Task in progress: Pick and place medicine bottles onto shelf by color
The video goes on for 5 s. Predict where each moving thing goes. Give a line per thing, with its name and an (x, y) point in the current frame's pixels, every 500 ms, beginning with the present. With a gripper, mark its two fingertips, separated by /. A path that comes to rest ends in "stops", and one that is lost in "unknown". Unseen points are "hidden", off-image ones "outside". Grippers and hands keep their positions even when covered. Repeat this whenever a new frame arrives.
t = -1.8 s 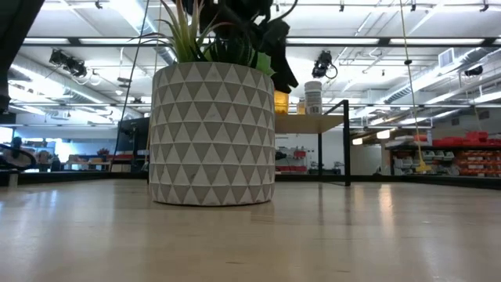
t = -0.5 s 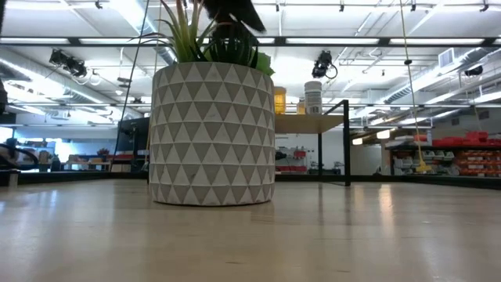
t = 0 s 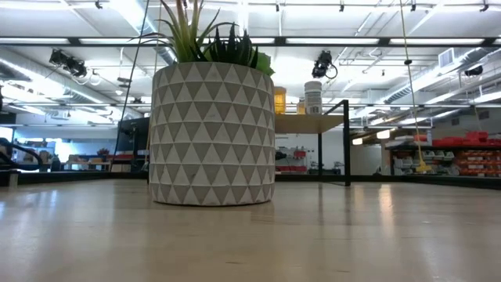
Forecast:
white bottle with blue label: hidden hidden hidden hidden hidden hidden hidden hidden hidden (54, 31) (110, 35)
robot's left gripper: outside outside outside outside outside outside outside outside outside (44, 14)/outside (136, 35)/(136, 16)

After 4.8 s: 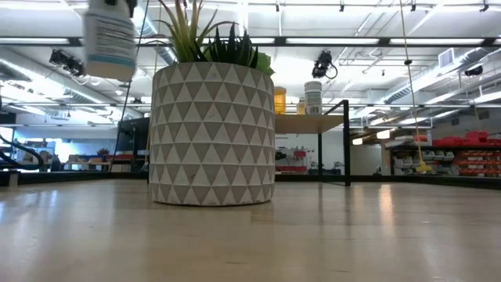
robot's left gripper: (104, 29)/(103, 6) (184, 27)/(186, 12) (213, 45)/(219, 36) (216, 66)/(220, 60) (221, 75)/(225, 70) (223, 74)/(226, 69) (223, 81)/(226, 75) stops

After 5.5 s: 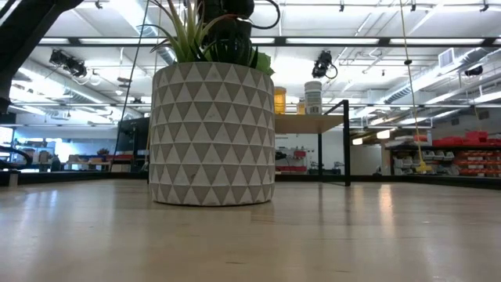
robot's left gripper: (223, 84)/(226, 78) (227, 83)/(231, 77) (223, 82)/(226, 77) (216, 84)/(220, 77) (220, 88)/(223, 84) (228, 88)/(231, 83) (227, 88)/(230, 84) (226, 86)/(230, 82) (223, 60)/(229, 52) (232, 37)/(238, 22) outside
robot's right gripper: outside outside outside outside outside outside outside outside outside (347, 34)/(356, 47) (426, 48)/(435, 73)

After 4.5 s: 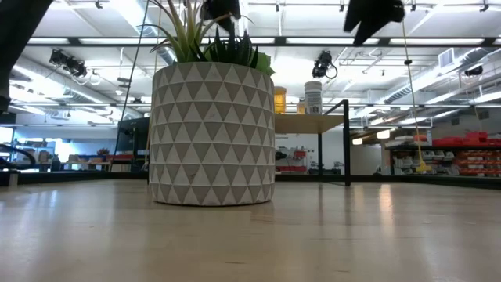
robot's left gripper: (232, 37)/(238, 22) outside outside outside outside outside outside outside stops
robot's right gripper: (347, 34)/(356, 47) (426, 48)/(435, 73) (461, 43)/(488, 69) (486, 36)/outside outside outside outside outside outside outside outside

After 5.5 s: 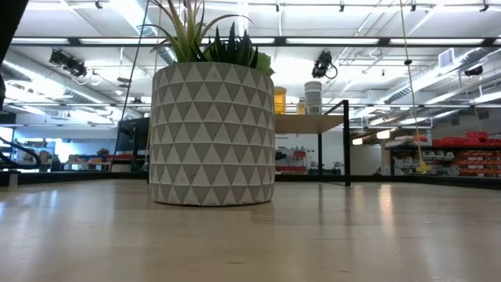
white bottle with barcode label: hidden hidden hidden hidden hidden hidden (423, 154) (363, 157) (377, 158) stops
robot's right gripper: outside outside outside outside outside outside (419, 145)/(434, 152) (366, 150)/(380, 156) (388, 142)/(403, 155) (449, 99)/(461, 128) outside

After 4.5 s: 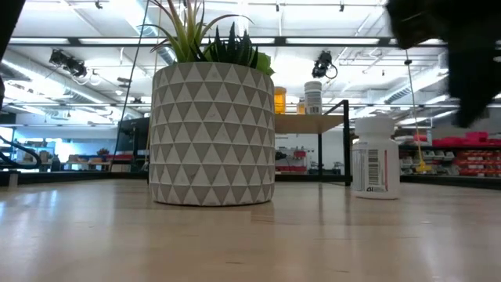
white bottle with barcode label: (376, 158) (376, 158) (376, 158) (376, 158) (376, 158) (377, 158) (378, 158) (378, 158) (379, 158) (380, 158) (362, 114)
robot's left gripper: outside outside (347, 60)/(367, 33) (351, 70)/(372, 48) (374, 80)/(394, 60) (367, 111)/(386, 104) (368, 132)/(388, 126) (369, 136)/(390, 131) (369, 136)/(389, 130) (371, 135)/(387, 131) (354, 100)/(369, 90)
robot's right gripper: (449, 99)/(461, 128) outside outside outside outside outside outside outside outside outside outside

